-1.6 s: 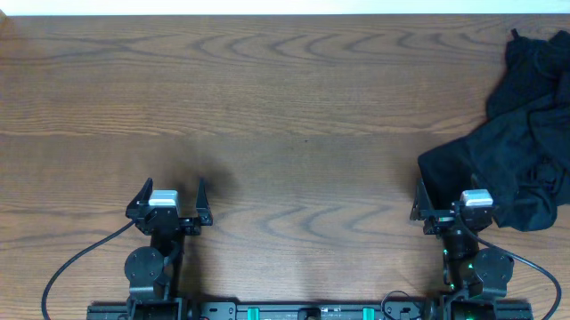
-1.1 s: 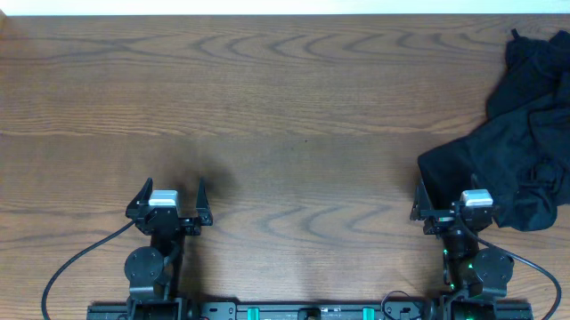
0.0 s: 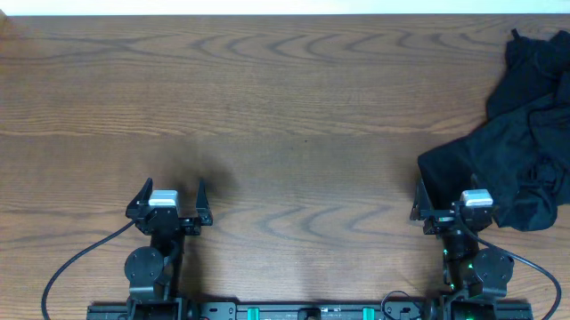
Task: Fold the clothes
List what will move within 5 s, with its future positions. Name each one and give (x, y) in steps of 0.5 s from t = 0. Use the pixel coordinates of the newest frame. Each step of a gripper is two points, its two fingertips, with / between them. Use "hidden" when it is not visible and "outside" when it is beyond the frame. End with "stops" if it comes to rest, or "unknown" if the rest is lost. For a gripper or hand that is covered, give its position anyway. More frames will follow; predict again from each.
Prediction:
black garment with white logo: (550, 164) (550, 164) (550, 164) (550, 164) (550, 164) (550, 164) (550, 164) (550, 164) (550, 164) (551, 153) (552, 142)
robot's right gripper: (420, 178)/(470, 176) (420, 178)/(470, 176) (410, 178)/(452, 171) (416, 178)/(460, 162) (486, 124)/(541, 144) (503, 122)/(551, 144) (536, 112)/outside outside (546, 130)/outside outside outside

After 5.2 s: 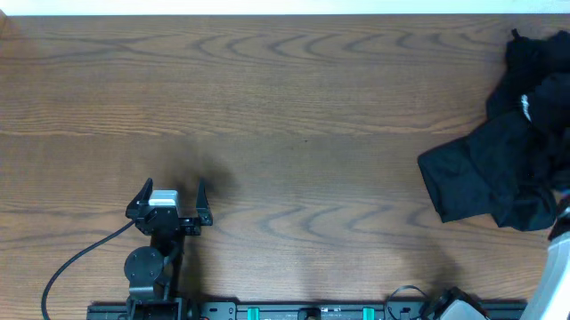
black drawstring trousers: (512, 135) (512, 135) (512, 135) (512, 135) (512, 135) (512, 135) (512, 135) (512, 135) (512, 135) (512, 135) (509, 123)
black garment with white logo: (552, 138) (509, 106) (509, 104) (523, 135) (538, 172) (540, 181) stops
robot's right gripper: outside (539, 63)/(539, 63) (554, 59)/(554, 59) outside outside outside (497, 113)/(530, 129) (454, 152)/(497, 173) (453, 165)/(489, 196) (449, 180)/(479, 214) (453, 183)/(462, 196)

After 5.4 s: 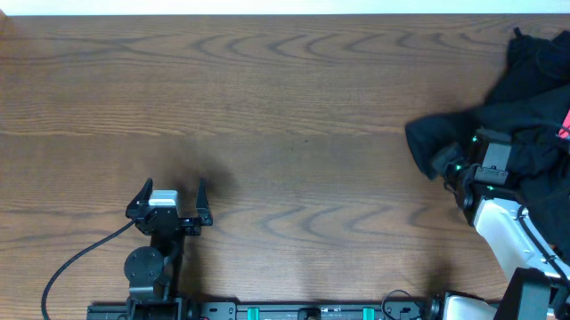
black drawstring trousers: (505, 108) (437, 80) (351, 98) (329, 113) (328, 114) (328, 114) (328, 114) (326, 111) (343, 100) (367, 90) (383, 86)
black garment with white logo: (540, 185) (516, 182) stops
robot's right gripper: (443, 153)/(443, 153) (374, 74)/(374, 74) (293, 89)/(311, 89) (338, 79)/(378, 81) (415, 81)/(455, 91) (406, 89)/(439, 101) (404, 88)/(431, 107) (409, 94)/(412, 96) (416, 65)/(416, 65) (469, 20)/(469, 20) outside

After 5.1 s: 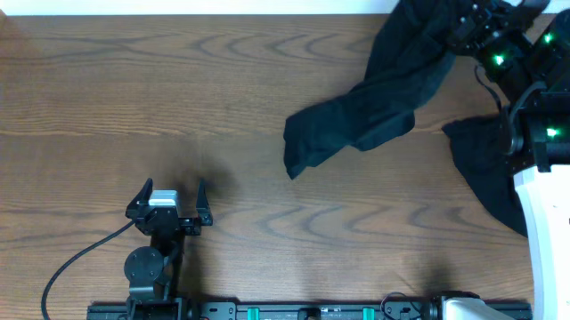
black drawstring trousers: (385, 85) (393, 67) (385, 66) (371, 71) (346, 66) (309, 66) (268, 80) (262, 87) (299, 82) (402, 82) (463, 94)
robot's left gripper: (153, 179)/(200, 180) (153, 179)/(200, 180) (153, 179)/(201, 180) (154, 180)/(201, 179) (194, 178)/(234, 192) (198, 179)/(238, 195) (203, 182)/(239, 196) (208, 191)/(242, 199) stops

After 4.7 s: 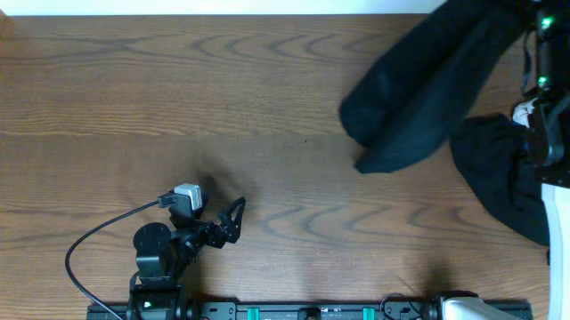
black drawstring trousers: (436, 82) (476, 100) (410, 104) (344, 108) (308, 122) (285, 136) stops
robot's left gripper: (209, 193)/(242, 199) (209, 193)/(243, 199) (209, 193)/(243, 199) (209, 193)/(243, 200) (209, 193)/(243, 199) (211, 190)/(244, 199) (212, 178)/(244, 185) (215, 159)/(246, 162) (210, 164)/(240, 161) (162, 165)/(205, 152) (170, 177)/(205, 155)
robot's right gripper: outside outside outside (243, 58)/(244, 58) (161, 107)/(183, 96) (299, 55)/(328, 49) (372, 93)/(406, 95) (362, 105)/(399, 108) (359, 104)/(407, 107) (362, 102)/(412, 105) (363, 103)/(412, 106)

